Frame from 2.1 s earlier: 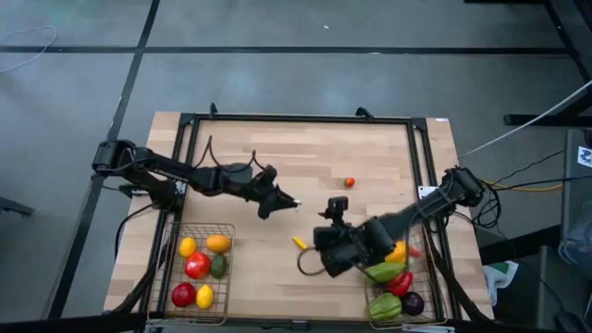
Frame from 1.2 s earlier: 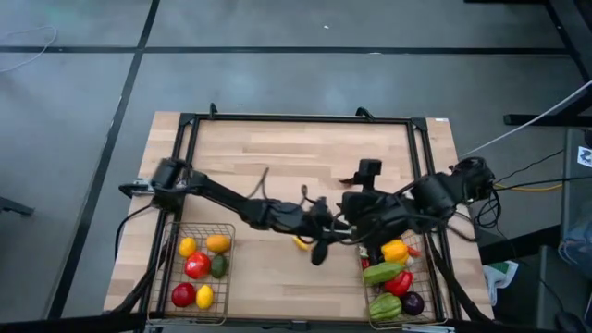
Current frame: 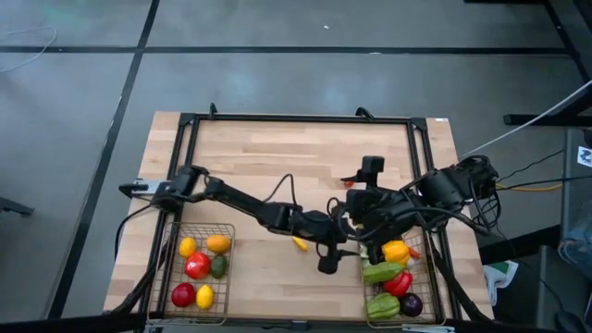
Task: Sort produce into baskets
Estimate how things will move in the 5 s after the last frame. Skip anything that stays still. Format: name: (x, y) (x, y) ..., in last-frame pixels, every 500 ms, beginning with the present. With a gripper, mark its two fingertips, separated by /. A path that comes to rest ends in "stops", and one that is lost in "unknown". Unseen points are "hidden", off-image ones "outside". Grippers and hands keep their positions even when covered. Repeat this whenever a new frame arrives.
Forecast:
small yellow corn cob: (300, 243) (300, 243) hidden hidden hidden hidden (327, 247) (341, 246) (358, 246) (369, 248) (370, 252)
robot's left gripper: (362, 238)/(360, 255) (311, 233)/(305, 249) (305, 244)/(298, 258) (305, 241)/(301, 252) (305, 239)/(303, 247) (309, 243)/(308, 245) (321, 246)/(321, 248) (352, 244)/(352, 247) (369, 243)/(369, 246) (370, 241)/(370, 245) (372, 226)/(371, 239)
robot's right gripper: (340, 202)/(342, 180) (341, 208)/(342, 186) (336, 185)/(337, 164) (335, 162)/(338, 142) (335, 161)/(338, 141) (353, 157)/(355, 136) (378, 148)/(381, 126) (385, 145)/(388, 124) stops

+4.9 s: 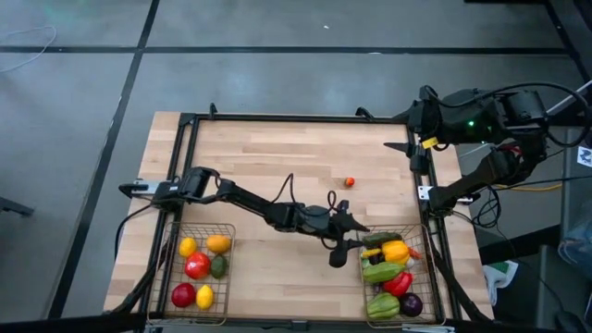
robot's left gripper: (370, 233)/(370, 244) (343, 192)/(343, 203) (250, 161)/(250, 162) (221, 162)/(221, 162) (223, 169)/(223, 169) (228, 175)/(228, 175) stops
robot's right gripper: (385, 143)/(388, 121) (376, 160)/(379, 139) (359, 177)/(362, 159) (348, 178)/(353, 164) (346, 182)/(351, 170) (347, 182)/(352, 169) (348, 182)/(353, 169) (349, 186)/(354, 173) (349, 185)/(353, 173) (349, 182)/(351, 176) (322, 190)/(324, 184)

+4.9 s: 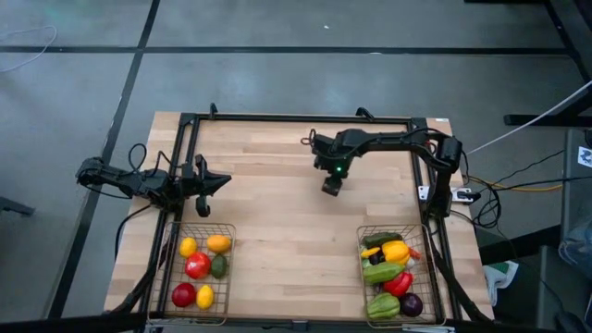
small red strawberry: hidden hidden hidden (228, 224) (222, 234) (224, 234) stops
robot's right gripper: (331, 189)/(333, 183) (281, 195)/(281, 188) (245, 209)/(244, 199) (223, 230)/(222, 221) (221, 239)/(221, 230) (221, 237)/(221, 228) (221, 230)/(223, 217) (222, 237)/(221, 223) (248, 227)/(246, 213) (295, 209)/(295, 200) (333, 200)/(333, 192)

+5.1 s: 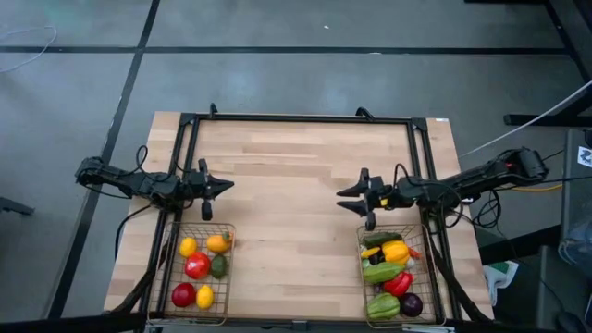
robot's left gripper: (234, 184)/(234, 185) (234, 184)/(234, 185) (233, 174)/(233, 174) (230, 171)/(230, 172) (230, 190)/(230, 191) (232, 184)/(232, 185) (233, 175)/(233, 176) stops
robot's right gripper: (337, 201)/(336, 193) (353, 201)/(352, 194) (353, 202)/(352, 194) (357, 200)/(357, 193) (363, 198)/(363, 190) (366, 201)/(365, 193) (366, 202)/(366, 193) (369, 201)/(368, 193) stops

